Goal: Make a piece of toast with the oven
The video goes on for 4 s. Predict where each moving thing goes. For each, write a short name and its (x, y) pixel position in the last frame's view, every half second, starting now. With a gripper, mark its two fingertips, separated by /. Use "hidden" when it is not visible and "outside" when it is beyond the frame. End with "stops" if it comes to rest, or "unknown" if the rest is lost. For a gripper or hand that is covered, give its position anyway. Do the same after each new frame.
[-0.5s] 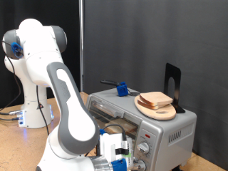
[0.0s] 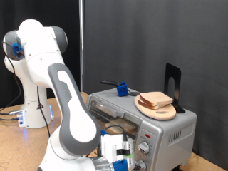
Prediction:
gripper: (137, 167)/(137, 167) (138, 169)/(137, 166) outside/(139, 156) outside/(139, 152) outside/(139, 154) (140, 169)/(140, 164) (140, 169)/(140, 166) (139, 170)/(140, 167) (140, 169)/(140, 165)

